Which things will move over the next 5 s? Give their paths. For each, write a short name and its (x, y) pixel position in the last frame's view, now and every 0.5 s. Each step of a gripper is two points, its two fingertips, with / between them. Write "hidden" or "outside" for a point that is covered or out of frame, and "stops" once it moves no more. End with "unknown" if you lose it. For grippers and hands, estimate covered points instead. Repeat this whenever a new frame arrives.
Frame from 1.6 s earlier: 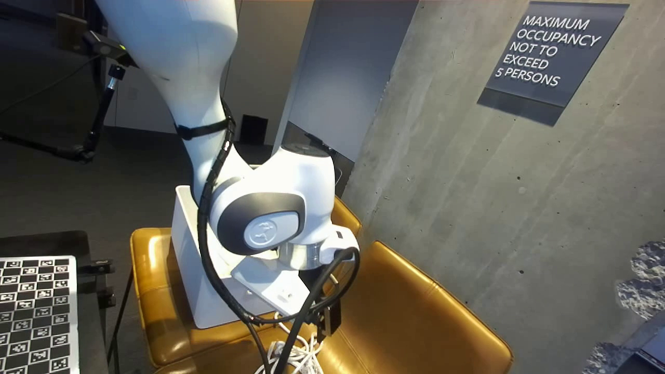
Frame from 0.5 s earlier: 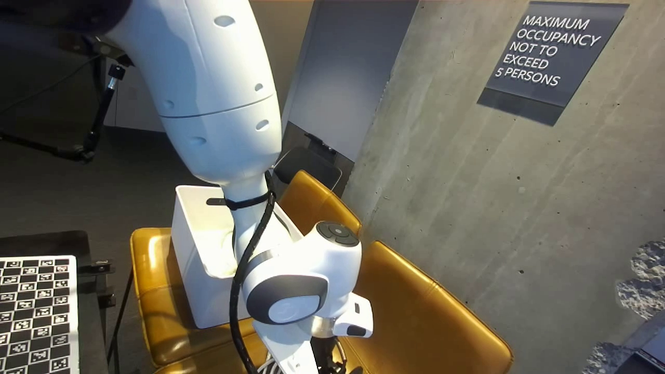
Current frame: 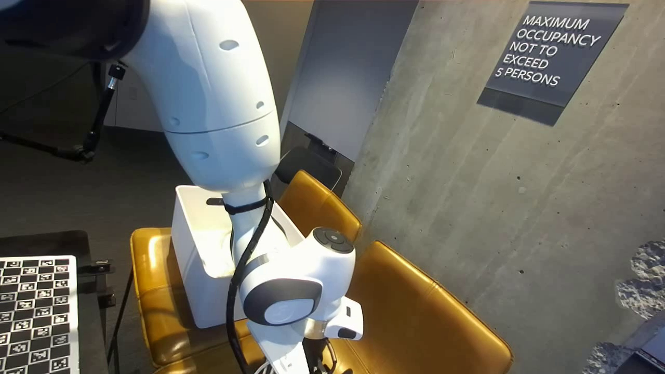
short frayed white rope: hidden hidden (321, 256) (305, 180) (267, 168) (226, 254) (223, 260) hidden hidden hidden (223, 260)
gripper: outside/(292, 372) (298, 336)/(297, 335) (314, 243)/(313, 243) (309, 149)/(308, 148) (273, 141)/(271, 141) (272, 173)/(255, 166) (305, 225)/(274, 210) (300, 308)/(269, 282) (301, 370)/(270, 336) (307, 373)/(278, 342) (312, 353)/(286, 328)

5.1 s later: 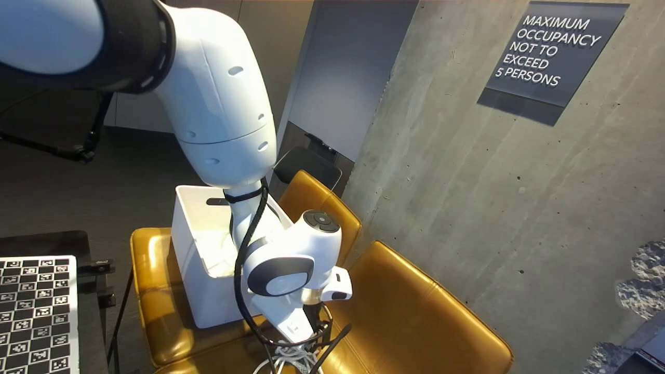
long knotted white cord: (297, 346) (295, 347) (293, 348) (292, 349) (292, 349) (291, 348) (295, 344) (305, 333) (326, 301) (319, 240) (291, 182)
looped frayed white rope: (287, 367) (287, 367) (287, 367) (287, 367) (287, 367) (287, 367) (287, 367) (287, 367) (290, 366) (287, 363) (262, 349)
gripper: (312, 348)/(286, 324) (316, 338)/(291, 315) (306, 348)/(282, 324) (299, 346)/(280, 329) (282, 335)/(278, 331) (279, 332)/(279, 332) (284, 329)/(284, 329) (337, 296)/(337, 296) (362, 228)/(362, 228) (357, 116)/(357, 116) (349, 30)/(349, 30)

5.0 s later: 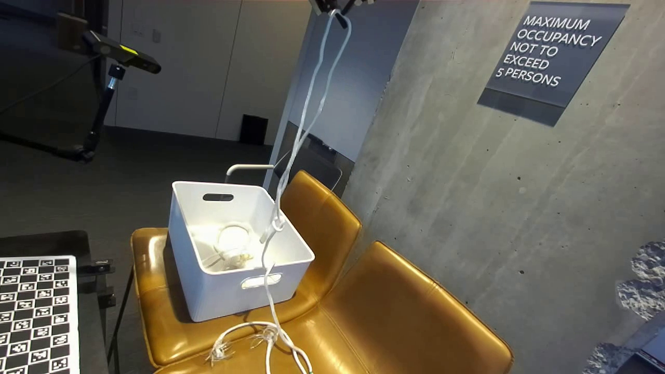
long knotted white cord: (291, 182) (291, 170) (290, 157) (287, 150) (276, 175) (265, 199) (253, 222) (247, 251) (247, 263) stops
gripper: (349, 30)/(349, 30) (346, 13)/(346, 13) outside outside (327, 21)/(327, 21) (304, 73)/(304, 73) (266, 133)/(266, 133) (252, 192)/(251, 191) (257, 208)/(237, 204) (308, 234)/(269, 228) (318, 272)/(278, 267)

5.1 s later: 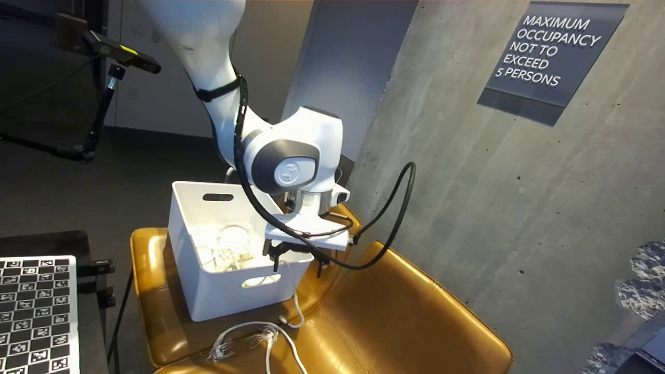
long knotted white cord: (247, 264) (247, 264) (247, 264) (247, 263) (246, 251) (245, 239) (224, 233) (222, 251) stops
gripper: (317, 275)/(278, 270) (307, 290)/(270, 288) (306, 292)/(273, 293) (295, 302)/(282, 303) (289, 285)/(287, 285) (287, 212)/(285, 212) (253, 167)/(243, 168) (278, 195)/(246, 195) (301, 259)/(257, 256) (312, 331)/(268, 323) (305, 356)/(266, 348)

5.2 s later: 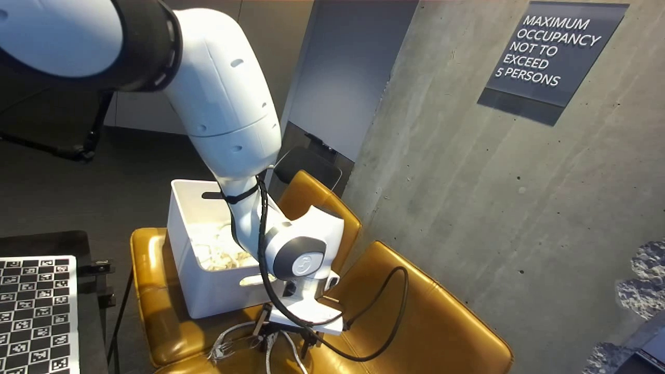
looped frayed white rope: (262, 349) (262, 349) (263, 349) (264, 348) (254, 344) (237, 318) (271, 248) (253, 182) (248, 184) (244, 210) (236, 232)
gripper: (302, 356)/(265, 350) (299, 357)/(263, 353) (296, 357)/(269, 356) (294, 362)/(288, 362) (278, 360)/(278, 360) (260, 325)/(260, 325) (284, 241)/(284, 241) (271, 156)/(271, 156) (264, 170)/(264, 170) (264, 185)/(264, 185) (266, 189)/(253, 190)

